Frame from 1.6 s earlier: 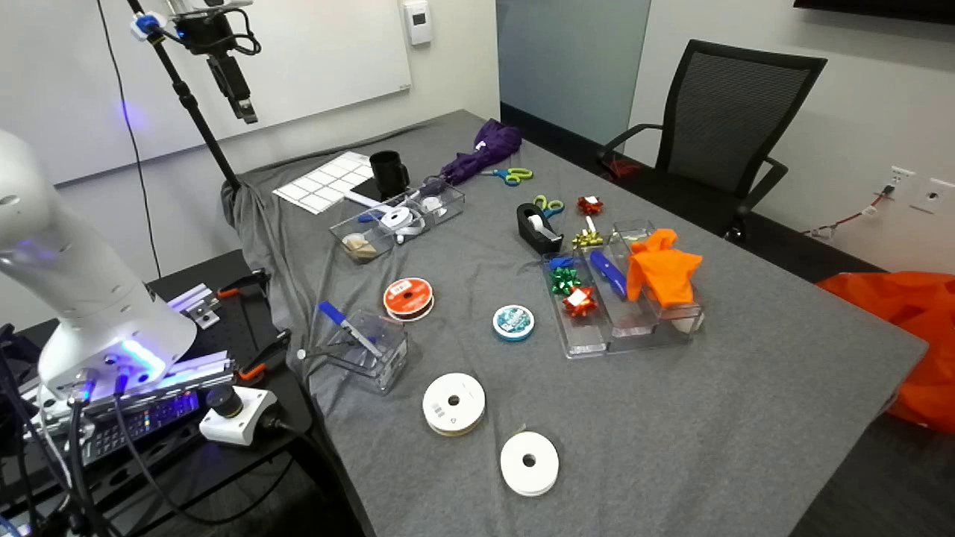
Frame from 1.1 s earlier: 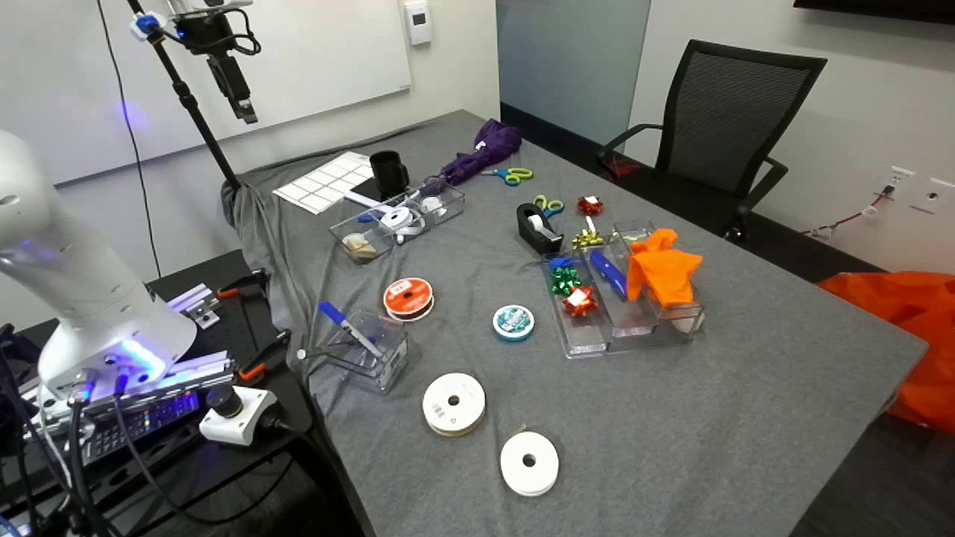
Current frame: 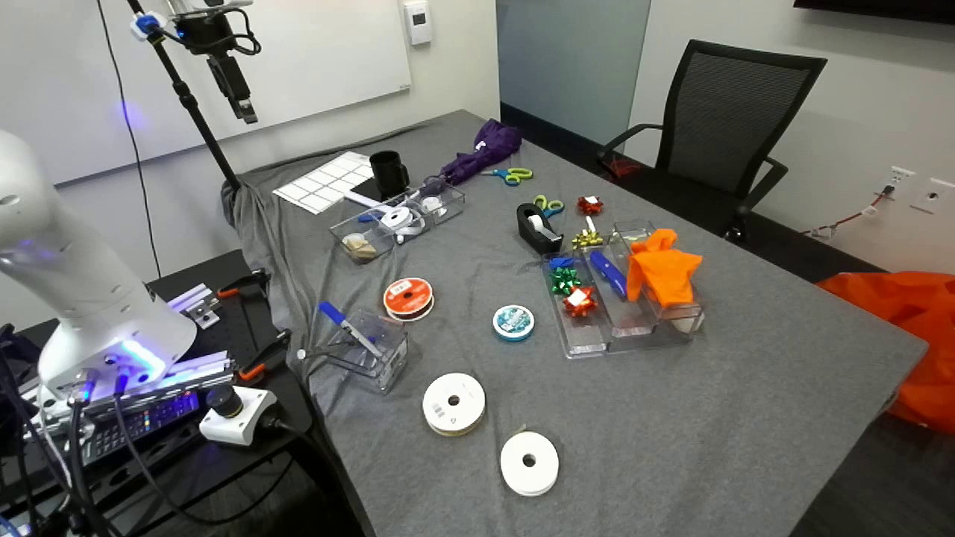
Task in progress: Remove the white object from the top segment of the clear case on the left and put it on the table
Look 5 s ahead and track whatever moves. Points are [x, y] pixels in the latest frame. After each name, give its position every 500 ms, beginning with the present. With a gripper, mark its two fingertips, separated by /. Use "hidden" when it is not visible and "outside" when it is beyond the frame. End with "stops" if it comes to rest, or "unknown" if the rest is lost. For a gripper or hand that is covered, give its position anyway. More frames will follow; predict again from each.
gripper: [254, 119]/[244, 115] [255, 120]/[249, 113] [298, 124]/[302, 106] [354, 118]/[367, 96] [385, 123]/[408, 103] [395, 139]/[420, 122] [398, 141]/[422, 124] [418, 166]/[439, 151] [419, 187]/[436, 173] [424, 190]/[434, 181] [435, 192]/[439, 189]

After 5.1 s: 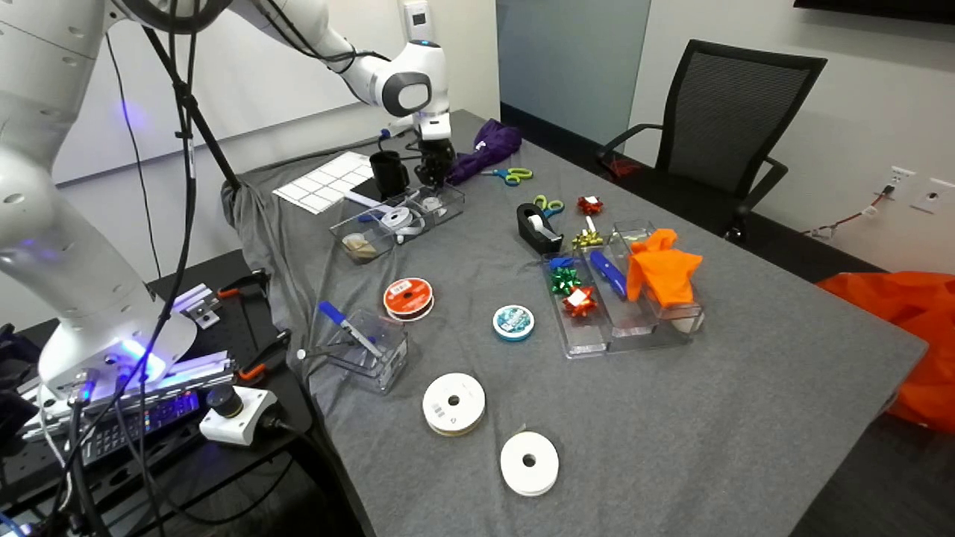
small white tape dispenser: [433, 206] [433, 206] [433, 206] [433, 206] [433, 206] [433, 203] [432, 194] [431, 185] [440, 204] [449, 221] [452, 227]
gripper: [435, 196]/[442, 191] [434, 206]/[445, 197] [435, 211]/[446, 202] [441, 209]/[448, 203] [446, 208]/[446, 207] [445, 203]/[445, 203] [444, 188]/[444, 187] [444, 180]/[444, 179] [454, 198]/[454, 197] [464, 215]/[463, 215] [463, 219]/[462, 218]

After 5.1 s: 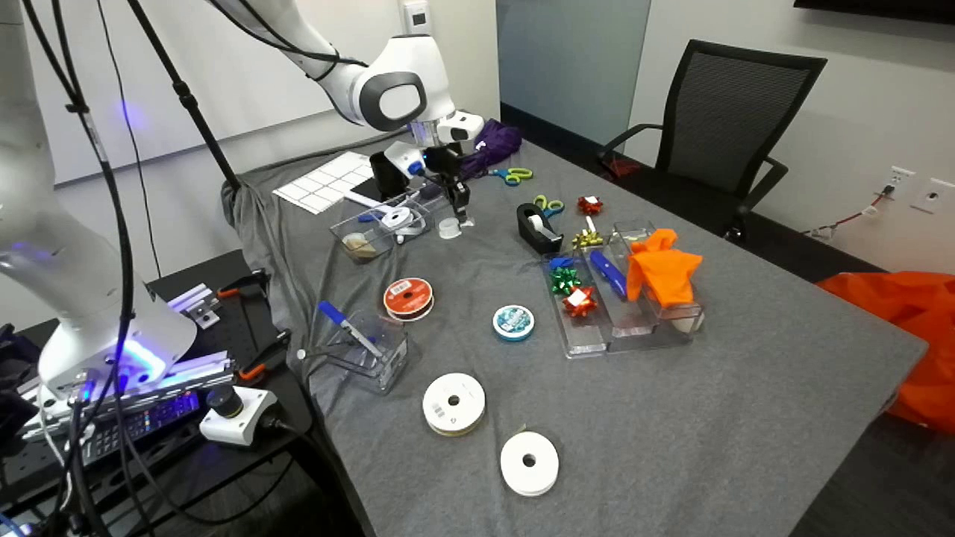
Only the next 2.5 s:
small white tape dispenser: [452, 228] [453, 230] [461, 261] [462, 304] [459, 324] [459, 337]
gripper: [463, 219]/[462, 218] [463, 219]/[462, 218] [471, 251]/[470, 251] [471, 291]/[470, 291] [468, 311]/[467, 310] [464, 320]/[462, 319]

